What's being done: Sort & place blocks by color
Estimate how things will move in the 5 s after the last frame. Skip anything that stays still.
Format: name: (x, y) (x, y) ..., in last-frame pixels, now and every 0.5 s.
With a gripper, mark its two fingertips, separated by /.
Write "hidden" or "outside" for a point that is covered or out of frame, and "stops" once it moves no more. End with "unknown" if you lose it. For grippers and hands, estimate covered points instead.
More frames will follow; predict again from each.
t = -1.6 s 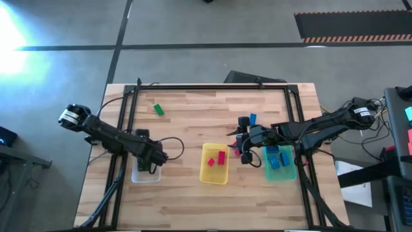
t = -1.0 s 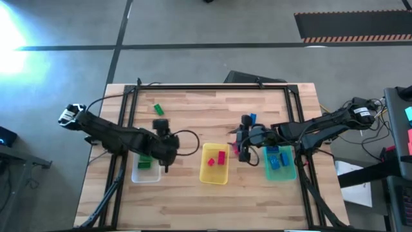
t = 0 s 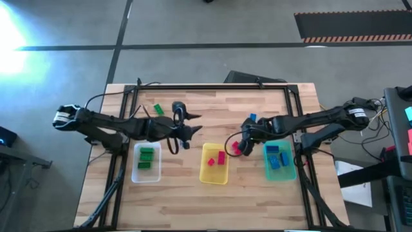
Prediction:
red block: (237, 145) hidden hidden hidden hidden hidden (230, 139) hidden hidden hidden hidden
robot's left gripper: (201, 116)/(202, 125) (196, 105)/(198, 113) (193, 101)/(196, 109) (193, 101)/(196, 109) (193, 101)/(196, 110) (192, 101)/(196, 110) (193, 101)/(196, 110) (193, 102)/(196, 110) (192, 102)/(195, 111) stops
robot's right gripper: (242, 141)/(247, 135) (239, 144)/(244, 139) (234, 147)/(241, 139) (233, 148)/(239, 141) (234, 146)/(237, 143) (235, 141)/(238, 137) (228, 141)/(231, 137) (220, 161)/(221, 156) (219, 172)/(219, 167) (218, 174)/(218, 165) (226, 164)/(226, 155)

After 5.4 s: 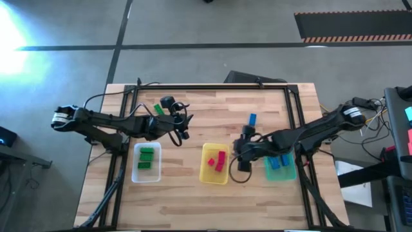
red block: hidden hidden (241, 150) (241, 150) hidden (232, 137) (217, 142) hidden (212, 153) stops
robot's right gripper: (231, 154)/(233, 144) (246, 155)/(245, 146) (245, 153)/(243, 145) (243, 152)/(240, 144) (243, 153)/(241, 147) (238, 143)/(238, 138) (220, 145)/(220, 140) (216, 151)/(216, 146) (215, 154)/(216, 147) (215, 154)/(215, 147) (220, 144)/(221, 138)

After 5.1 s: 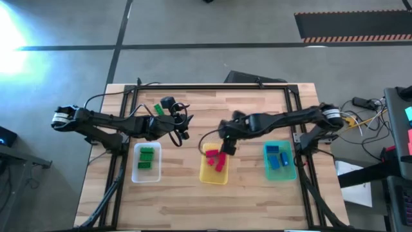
robot's right gripper: (224, 137)/(226, 132) (244, 118)/(251, 117) (250, 117)/(259, 116) (248, 121)/(259, 120) (248, 123)/(256, 122) (249, 123)/(254, 122) (248, 118)/(252, 117) (251, 123)/(256, 122) (262, 145)/(267, 144) (276, 161)/(282, 160) (276, 166)/(281, 165)

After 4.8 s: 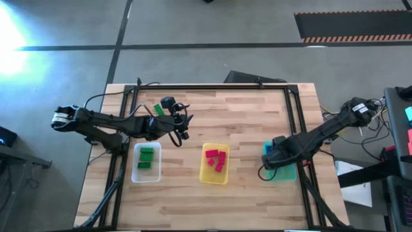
robot's left gripper: (189, 105)/(193, 114) (189, 105)/(193, 114) (189, 106)/(193, 114) (189, 105)/(193, 114) (189, 105)/(193, 114) (184, 100)/(190, 107) (161, 104)/(169, 106) (156, 107)/(163, 108) (156, 109)/(163, 110) (154, 111)/(159, 112) (161, 107)/(165, 109)
robot's right gripper: (279, 163)/(284, 161) (276, 165)/(281, 163) (273, 167)/(279, 165) (272, 168)/(280, 165) (274, 164)/(282, 161) (259, 143)/(266, 138) (255, 130)/(263, 123) stops

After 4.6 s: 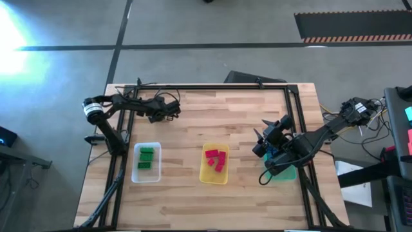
green block: hidden hidden (169, 150) hidden hidden hidden hidden hidden (157, 164) stops
robot's left gripper: (154, 111)/(159, 112) (165, 106)/(169, 108) (169, 147)/(169, 152) (151, 164)/(152, 170) (141, 165)/(145, 168) (147, 158)/(151, 161) (146, 156)/(154, 161) (150, 155)/(157, 163) (179, 148)/(179, 155) (181, 132)/(181, 132) (173, 131)/(173, 131)
robot's right gripper: (255, 129)/(262, 121) (255, 129)/(262, 122) (255, 129)/(262, 122) (255, 129)/(262, 122) (255, 129)/(262, 122) (255, 130)/(262, 122) (256, 130)/(262, 122) (255, 129)/(262, 121) (251, 132)/(258, 124) (234, 141)/(236, 132) (242, 132)/(243, 122)

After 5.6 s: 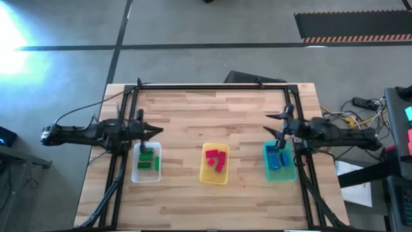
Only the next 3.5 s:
robot's right gripper: (260, 128)/(262, 118) (263, 129)/(265, 120) (260, 140)/(259, 131) stops

